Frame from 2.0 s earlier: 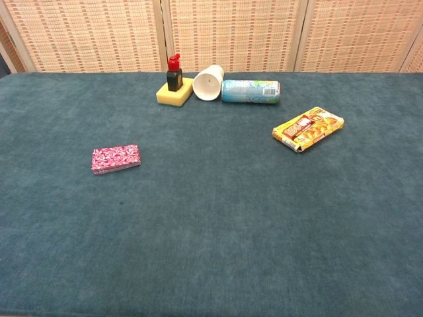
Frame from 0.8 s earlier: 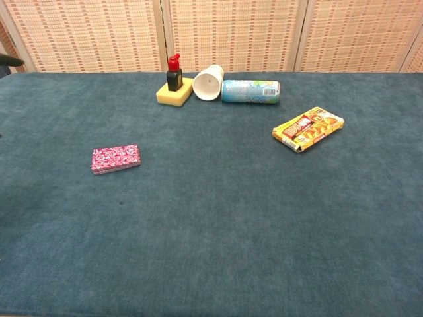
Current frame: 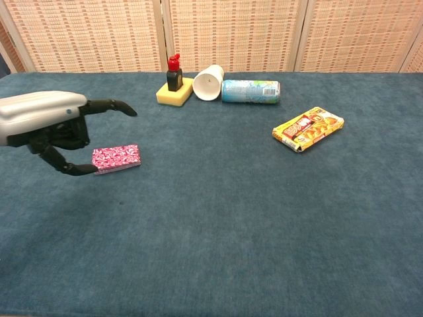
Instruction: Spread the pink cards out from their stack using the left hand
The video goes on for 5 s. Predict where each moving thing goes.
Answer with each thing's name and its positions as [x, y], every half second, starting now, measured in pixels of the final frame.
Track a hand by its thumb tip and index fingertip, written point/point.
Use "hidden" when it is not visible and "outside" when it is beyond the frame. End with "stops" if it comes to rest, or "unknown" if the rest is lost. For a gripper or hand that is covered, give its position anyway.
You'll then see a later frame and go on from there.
left robot hand: [98, 169]/[137, 115] [110, 153]/[137, 118] [143, 155]/[171, 106] [153, 162]/[174, 131] [135, 170]/[155, 137] [125, 172]/[139, 140] [119, 172]/[131, 141] [113, 172]/[122, 145] [111, 172]/[120, 146] [113, 171]/[119, 147] [115, 166]/[121, 143]

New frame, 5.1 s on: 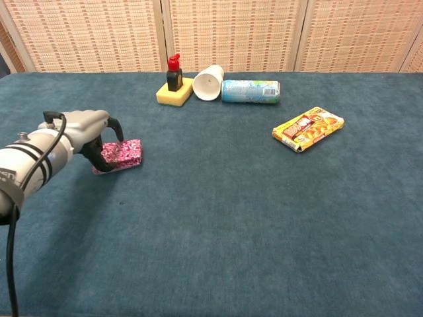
pink patterned cards: [118, 151] [70, 141] [38, 152] [39, 158] [39, 158] [39, 158] hidden hidden hidden hidden hidden
left robot hand: [116, 165]/[122, 141] [66, 155]/[77, 130] [34, 164]/[46, 141] [32, 171]/[51, 128] [59, 157]/[79, 116] [112, 166]/[130, 129] [117, 170]/[130, 133] [121, 178]/[132, 140] [118, 176]/[126, 145] [117, 170]/[123, 142] [114, 172]/[120, 147]

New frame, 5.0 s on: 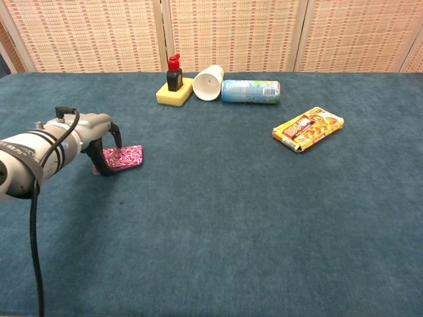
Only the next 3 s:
pink patterned cards: [118, 158] [120, 158] [87, 153] [48, 168] [30, 185] [30, 194] [30, 194]
left robot hand: [114, 172]/[120, 147] [113, 171]/[120, 148] [82, 168]/[89, 142] [44, 185]/[52, 157] [24, 202]/[36, 169] [22, 201]/[38, 163] [21, 175]/[36, 143]

